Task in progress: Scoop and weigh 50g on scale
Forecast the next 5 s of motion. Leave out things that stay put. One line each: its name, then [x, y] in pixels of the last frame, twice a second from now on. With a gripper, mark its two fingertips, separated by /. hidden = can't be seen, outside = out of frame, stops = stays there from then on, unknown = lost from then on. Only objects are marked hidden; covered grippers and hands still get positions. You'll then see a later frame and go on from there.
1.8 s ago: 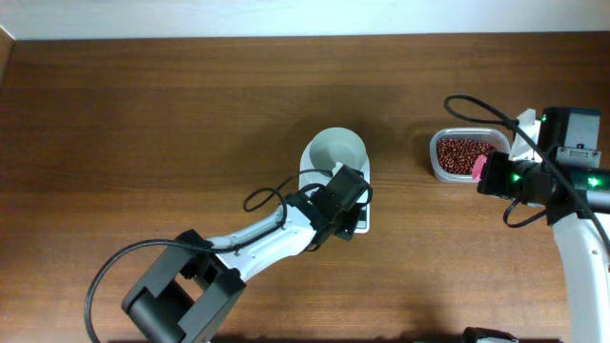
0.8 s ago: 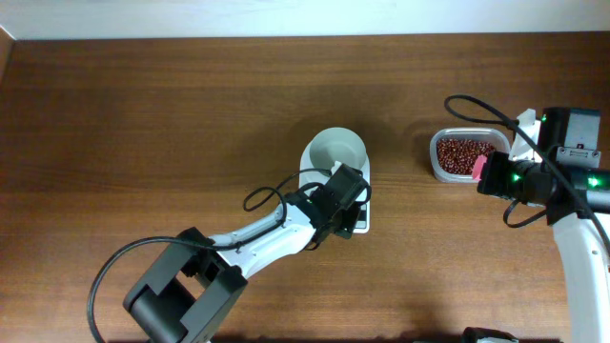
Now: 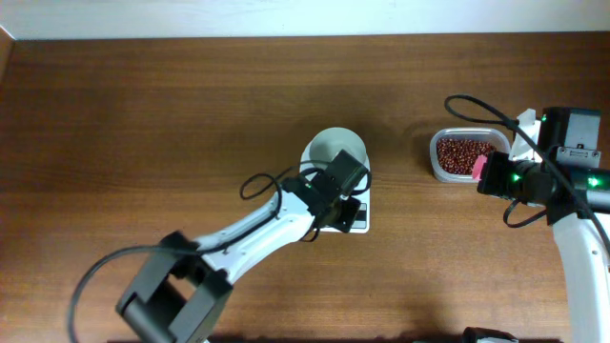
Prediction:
pink measuring scoop: [484, 169] [485, 166] [488, 154] [492, 137] [485, 132] [478, 137] stops
robot's left gripper: [342, 207]/[342, 207] [314, 176]/[314, 176] [288, 177]/[325, 203] [237, 153]/[274, 190] [309, 186]/[317, 208] [343, 213]/[343, 213] [345, 209]/[345, 209] [346, 209]/[346, 209] [344, 211]/[344, 211] [344, 211]/[344, 211] [336, 219]/[336, 219]
robot's right gripper: [485, 172]/[485, 172] [485, 169]/[486, 169] [486, 166]/[486, 166] [491, 140]/[492, 140] [483, 138]/[484, 138] [477, 142]/[477, 142] stops

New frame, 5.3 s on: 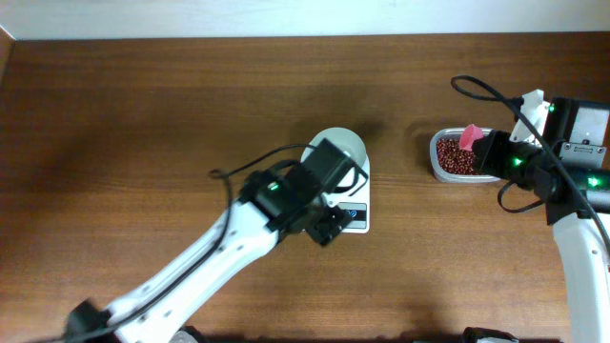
pink measuring scoop: [477, 139] [476, 141] [476, 144] [476, 144] [476, 144] [475, 145] [476, 154] [474, 158] [482, 162] [485, 153] [485, 141]
robot's left gripper: [314, 195]/[340, 223] [270, 191]/[302, 232] [286, 186]/[308, 235] [265, 185]/[293, 229] stops
robot's right gripper: [476, 145]/[477, 145] [476, 146]/[476, 146] [475, 149]/[476, 149] [475, 149]/[476, 149] [475, 149]/[476, 149] [475, 149]/[476, 149] [480, 159]/[480, 159] [465, 166]/[466, 166] [487, 165]/[487, 165] [496, 154]/[496, 154] [498, 146]/[498, 146]

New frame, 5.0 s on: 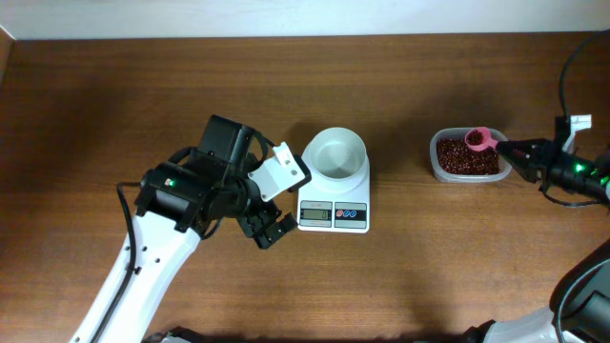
pink measuring scoop: [485, 141] [439, 140] [393, 147] [364, 143] [357, 138] [353, 142] [350, 144] [347, 145] [349, 141] [352, 140] hidden
robot's right gripper: [498, 146]/[498, 146] [449, 143]/[449, 143] [407, 149]/[407, 149] [377, 143]/[377, 143] [368, 140]/[368, 140] [360, 145]/[360, 144] [361, 143]/[361, 143] [353, 147]/[354, 146] [356, 151]/[356, 150] [358, 143]/[358, 143] [460, 119]/[460, 119]

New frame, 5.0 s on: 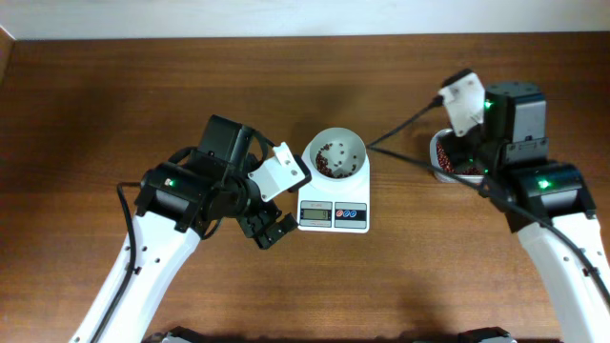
pink measuring scoop: hidden hidden hidden hidden [467, 164] [469, 161] [481, 153] [471, 145] [435, 137] [375, 152] [367, 150]
robot's right gripper: [460, 119]/[460, 119] [489, 147]/[489, 147] [497, 159]/[497, 159] [477, 166]/[478, 166] [475, 163]/[475, 163] [469, 165]/[469, 165] [495, 157]/[495, 157] [498, 147]/[498, 147] [448, 142]/[448, 142] [392, 154]/[392, 154] [392, 150]/[392, 150]

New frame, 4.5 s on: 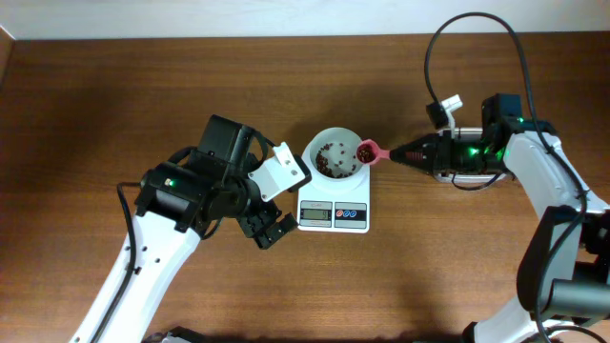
pink measuring scoop: [375, 152] [367, 150] [359, 147] [355, 146] [356, 146] [353, 145] [350, 148] [348, 151] [351, 150] [350, 145] [356, 134]
robot's right gripper: [392, 154]/[392, 154] [392, 150]/[392, 150] [381, 149]/[381, 149] [364, 149]/[364, 149] [366, 147]/[367, 147] [364, 146]/[364, 146] [367, 148]/[367, 147] [361, 152]/[361, 152] [356, 151]/[356, 151] stops

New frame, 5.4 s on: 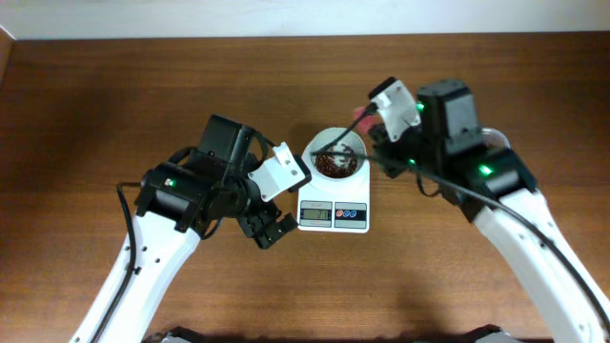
pink measuring scoop: [367, 120] [425, 119] [474, 129] [495, 130] hidden hidden [475, 147] [474, 149] [467, 159] [474, 160] [469, 150]
robot's right gripper: [376, 130]/[376, 130] [414, 138]/[415, 138] [482, 141]/[482, 141] [476, 145]/[477, 145] [483, 146]/[483, 146] [499, 154]/[500, 154] [479, 147]/[479, 147] [470, 150]/[470, 150] [470, 161]/[471, 161] [480, 163]/[480, 163] [480, 154]/[480, 154]

